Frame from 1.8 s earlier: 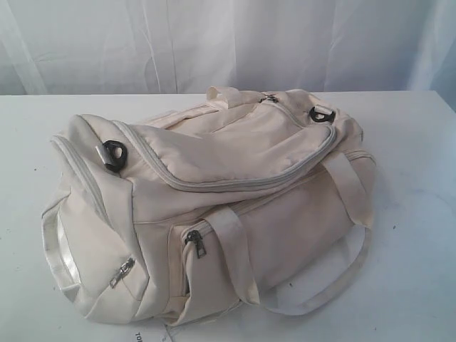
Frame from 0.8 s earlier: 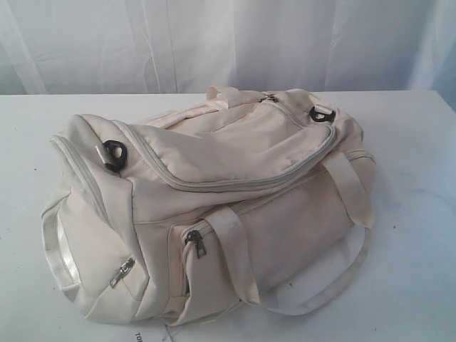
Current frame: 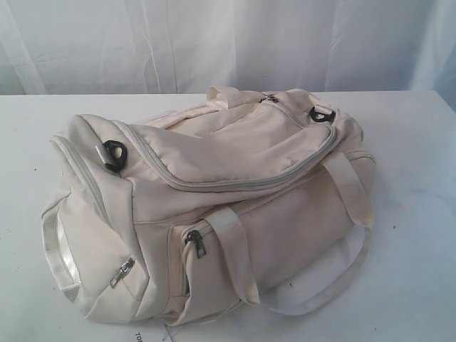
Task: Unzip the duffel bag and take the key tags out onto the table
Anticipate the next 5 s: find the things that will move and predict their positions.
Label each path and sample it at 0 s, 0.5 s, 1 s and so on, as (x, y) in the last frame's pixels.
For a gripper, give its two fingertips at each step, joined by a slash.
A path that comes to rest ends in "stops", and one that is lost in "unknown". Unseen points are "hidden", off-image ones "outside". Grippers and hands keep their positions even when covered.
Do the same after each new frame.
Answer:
robot's left gripper: outside outside outside outside outside outside (64, 158)/(66, 160) (68, 156)/(70, 158) (71, 154)/(73, 156) stops
robot's right gripper: outside outside outside outside outside (385, 55)/(385, 55) (263, 67)/(284, 64) (257, 107)/(278, 102) (268, 101)/(273, 100) (274, 115)/(279, 113) (272, 126)/(286, 121)

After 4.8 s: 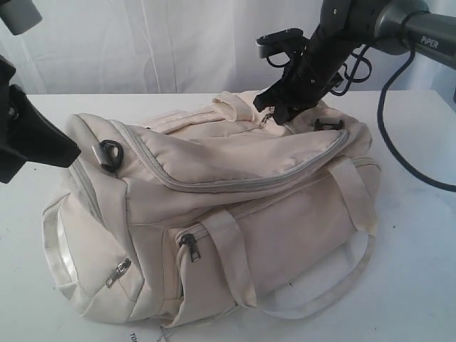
robot's right gripper: (277, 124)/(282, 123) (262, 96)/(287, 88) (254, 104)/(279, 95) (264, 112)/(289, 104) (269, 111)/(285, 107) (271, 92)/(287, 88) (288, 100)/(289, 100) (282, 108)/(285, 107) (265, 115)/(289, 100) (271, 123)/(285, 115) (281, 112)/(296, 104)

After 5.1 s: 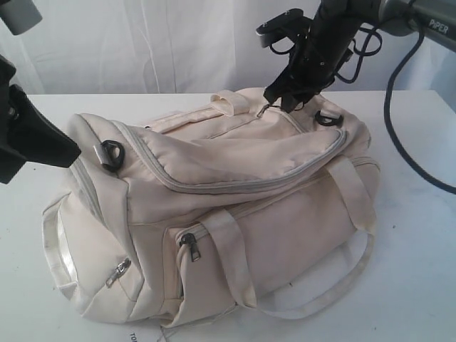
robot's left gripper: (73, 154)/(75, 156) (73, 154)/(75, 156) (74, 154)/(76, 156) (75, 154)/(77, 156) (75, 154)/(77, 156) (75, 154)/(77, 156) (75, 154)/(77, 156) (75, 154)/(77, 156) (75, 154)/(77, 156) (75, 154)/(77, 156) (84, 119)/(87, 121)
robot's right gripper: (283, 110)/(299, 102) (290, 114)/(306, 105) (312, 111)/(329, 102) (317, 115)/(335, 107) (332, 93)/(352, 82) (339, 81)/(359, 71) (354, 98)/(375, 86) (374, 123)/(397, 111) (385, 143)/(408, 131) (383, 184)/(405, 173) (372, 195)/(394, 185)

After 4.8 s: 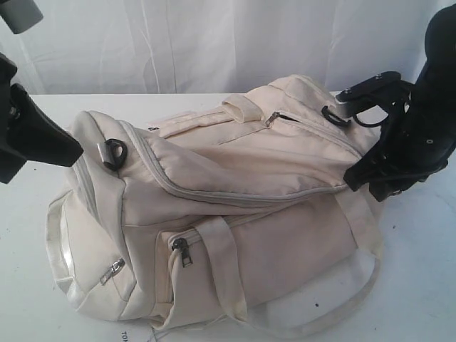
robot's left gripper: (75, 153)/(77, 155) (127, 93)/(129, 94) (207, 95)/(208, 95) (236, 111)/(250, 113) (228, 129)/(246, 135) (234, 122)/(248, 139) (219, 136)/(221, 138) (175, 64)/(177, 65) (111, 153)/(113, 154) (44, 210)/(104, 219) (62, 190)/(128, 193)
robot's right gripper: (377, 199)/(399, 188) (371, 189)/(394, 179) (371, 189)/(393, 180) (367, 189)/(390, 180) (367, 189)/(389, 180) (366, 189)/(389, 180) (366, 189)/(389, 181) (364, 190)/(387, 181) (362, 190)/(385, 182) stops

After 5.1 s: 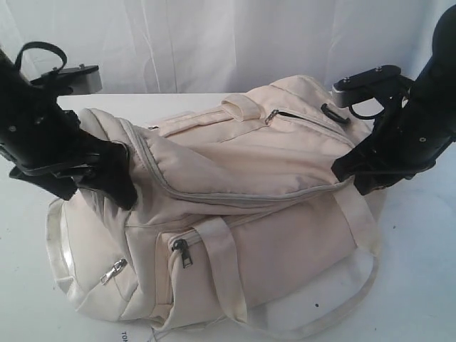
cream duffel bag: (212, 204) (210, 203) (184, 204) (169, 205) stops
robot's left gripper: (73, 199)/(139, 198) (96, 189)/(105, 190) (21, 166)/(30, 169) (14, 165)/(24, 168) outside/(29, 170) (82, 108)/(117, 112) (253, 186)/(282, 203) (308, 211)/(342, 229) (294, 202)/(318, 213) (309, 187)/(317, 190) (316, 172)/(325, 176)
robot's right gripper: (357, 190)/(380, 182) (332, 185)/(355, 181) (297, 186)/(318, 185) (260, 206)/(280, 203) (264, 219)/(289, 211) (286, 109)/(327, 90) (343, 97)/(388, 83) (348, 96)/(393, 86) (345, 97)/(390, 87) (307, 104)/(346, 97) (292, 129)/(331, 123)

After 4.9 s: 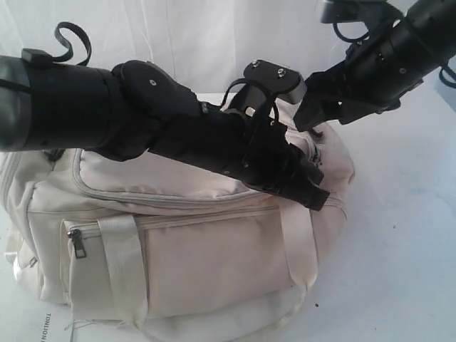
robot's left gripper: (316, 174)/(324, 178) (318, 170)/(327, 175) (318, 171)/(327, 176) (311, 207)/(313, 208) (290, 173)/(317, 186) (299, 187)/(334, 212) (295, 169)/(326, 192) (291, 158)/(320, 178) (304, 166)/(309, 169) (312, 158)/(319, 163) (300, 152)/(333, 174)
robot's right gripper: (296, 125)/(336, 118) (287, 146)/(323, 143) (300, 147)/(304, 146) (303, 134)/(307, 134) stops

